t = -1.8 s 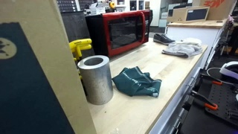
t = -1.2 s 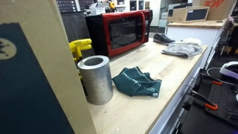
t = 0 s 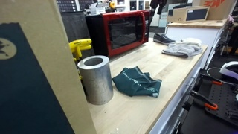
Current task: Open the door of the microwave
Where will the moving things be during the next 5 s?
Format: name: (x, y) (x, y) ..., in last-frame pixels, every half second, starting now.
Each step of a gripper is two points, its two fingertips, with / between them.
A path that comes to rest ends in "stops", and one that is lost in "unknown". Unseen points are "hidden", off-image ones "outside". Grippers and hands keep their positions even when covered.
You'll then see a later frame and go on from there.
gripper: (158, 14)/(152, 16) (155, 16)/(148, 20) (153, 15)/(146, 21) (153, 18)/(146, 24) (150, 22)/(145, 25) (149, 23)/(145, 25) (146, 17)/(138, 20) (144, 18)/(139, 21) (144, 19)/(142, 20) (144, 19)/(142, 20) (150, 18)/(148, 20)

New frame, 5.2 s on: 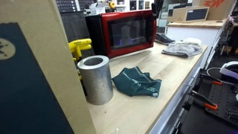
red microwave door: (130, 32) (133, 33) (135, 33) (135, 33) (134, 33) (134, 33) (135, 34) (137, 34) (139, 37) (135, 39) (133, 40)
gripper: (156, 18)/(154, 20) (165, 18)/(163, 20) (168, 13)/(166, 13) outside outside (140, 16)/(130, 16) (141, 14)/(129, 15) (141, 15)/(128, 15) (140, 19)/(127, 19) (143, 19)/(131, 20) (146, 20)/(137, 21)

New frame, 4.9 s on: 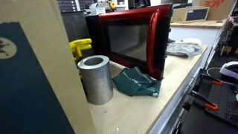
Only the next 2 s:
gripper: (146, 20)/(136, 21) (150, 22)/(142, 22) (153, 17)/(147, 19) (156, 8)/(150, 10) (163, 2)/(157, 3)

